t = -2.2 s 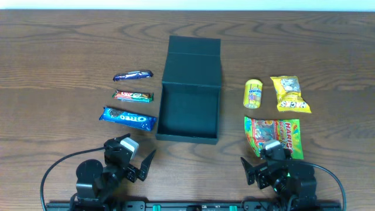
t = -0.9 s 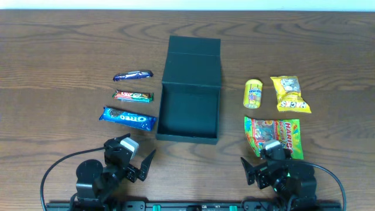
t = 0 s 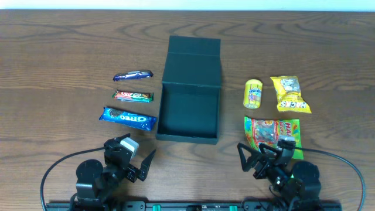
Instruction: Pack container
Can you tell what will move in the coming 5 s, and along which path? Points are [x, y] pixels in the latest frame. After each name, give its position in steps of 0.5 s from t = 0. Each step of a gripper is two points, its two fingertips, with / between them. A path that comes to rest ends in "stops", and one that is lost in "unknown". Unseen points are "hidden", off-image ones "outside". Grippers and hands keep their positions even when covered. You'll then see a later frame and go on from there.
green Haribo candy bag: [274, 137] [274, 137] [274, 137] [274, 137] [273, 137] [272, 134] [258, 129] [205, 108] [199, 118] [199, 121] [196, 123]
dark green box with lid: [189, 90] [189, 90] [189, 90] [189, 90] [189, 90] [189, 90] [189, 90] [190, 90] [192, 90] [196, 91] [198, 91]
right gripper: [238, 144]/[261, 145] [246, 132]/[265, 137] [247, 109]/[260, 127] [252, 115]/[267, 142] [256, 120]/[272, 151] [261, 124]/[269, 141] [246, 120]/[254, 136] [197, 104]/[204, 118] [191, 111]/[197, 127] [191, 110]/[200, 127] [189, 110]/[202, 127]

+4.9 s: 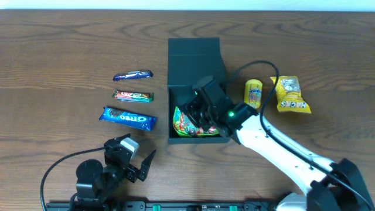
left gripper: [129, 135]/[155, 150] [129, 135]/[155, 150] [129, 134]/[155, 149] [129, 132]/[155, 148] [129, 131]/[155, 147] [132, 132]/[155, 140] [136, 125]/[155, 128] [142, 92]/[158, 94] [143, 102]/[125, 134] [140, 109]/[124, 139] [138, 110]/[125, 138]
right gripper: [187, 108]/[201, 127] [197, 114]/[204, 129] [201, 114]/[207, 130] [204, 114]/[210, 131] [208, 113]/[212, 132] [223, 119]/[225, 140] [234, 124]/[235, 146] [234, 124]/[235, 146] [233, 125]/[234, 146] stops

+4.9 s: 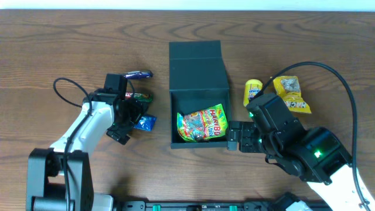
blue Oreo pack: [128, 118] [127, 120] [127, 124] [150, 115] [179, 103] [203, 93] [205, 96] [201, 106] stops
left gripper: [138, 110]/[124, 139] [135, 114]/[127, 134] [134, 118]/[128, 135] [156, 110]/[151, 126] [184, 99]/[179, 115] [207, 90]/[203, 106] [210, 92]/[205, 108] [210, 98]/[205, 117] [200, 94]/[197, 119] [164, 92]/[181, 121] [159, 92]/[183, 121]
right gripper: [231, 125]/[232, 147] [231, 126]/[232, 147] [232, 127]/[233, 149] [241, 132]/[242, 153] [251, 137]/[253, 158] [260, 141]/[262, 162] [260, 141]/[262, 162] [260, 141]/[262, 162] [260, 143]/[263, 163] [260, 136]/[262, 157] [256, 99]/[253, 118]

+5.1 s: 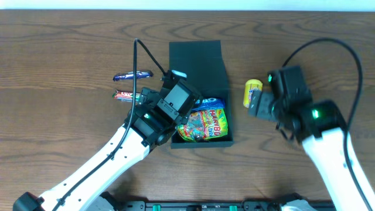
yellow Hacks candy bag: hidden [291, 94] [291, 95] [293, 98] [269, 102] [235, 111] [213, 123] stops
left gripper: [158, 93]/[183, 121] [161, 93]/[187, 122] [167, 95]/[191, 123] [170, 98]/[191, 125] [167, 114]/[178, 124] [161, 132]/[165, 125] [158, 139]/[162, 131] stops
right gripper: [255, 94]/[252, 113] [285, 79]/[290, 96] [286, 83]/[307, 101] [291, 89]/[303, 101] [271, 92]/[275, 106] [240, 101]/[238, 117] [218, 114]/[216, 128] [216, 112]/[215, 126] [210, 114]/[210, 129] [210, 111]/[210, 127] [217, 114]/[217, 132]

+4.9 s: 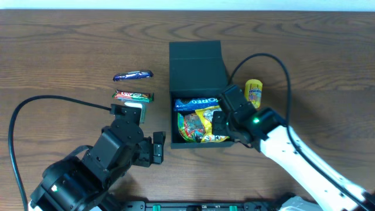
yellow Mentos bottle: [253, 94] [253, 94] [253, 94] [253, 94] [253, 94] [251, 93] [226, 90] [201, 104] [191, 125] stops
left gripper: [157, 141]/[161, 133] [157, 141]/[161, 133] [157, 141]/[161, 133] [157, 141]/[161, 133] [157, 141]/[161, 133] [157, 141]/[161, 133] [157, 141]/[161, 133] [157, 142]/[161, 134] [155, 143]/[159, 135] [152, 140]/[156, 132] [152, 112]/[151, 118]
right gripper: [217, 114]/[217, 132] [215, 113]/[216, 130] [214, 111]/[214, 128] [249, 88]/[246, 106] [243, 89]/[263, 96] [243, 89]/[261, 96] [219, 91]/[236, 93] [195, 108]/[211, 106] [185, 127]/[201, 126] [188, 120]/[205, 121] [205, 120]/[218, 130]

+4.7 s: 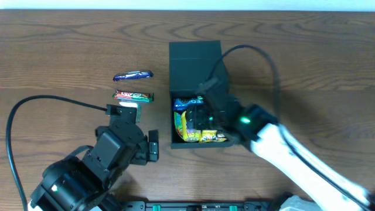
dark blue chocolate bar: [133, 75] hidden [133, 75] [133, 75] [133, 75] [133, 75] [134, 81] [135, 86] stops
left gripper: [151, 139]/[155, 131] [153, 93]/[149, 109] [142, 71]/[127, 103] [138, 64]/[124, 95] [135, 58]/[124, 86] [132, 56]/[125, 77] [132, 63]/[125, 82] [129, 63]/[126, 79] [128, 46]/[129, 67] [134, 54]/[123, 83] [140, 76]/[121, 98]
right gripper: [189, 117]/[207, 120] [216, 123]/[225, 137] [226, 125]/[232, 145] [229, 126]/[232, 147] [231, 127]/[232, 149] [229, 126]/[230, 147] stops

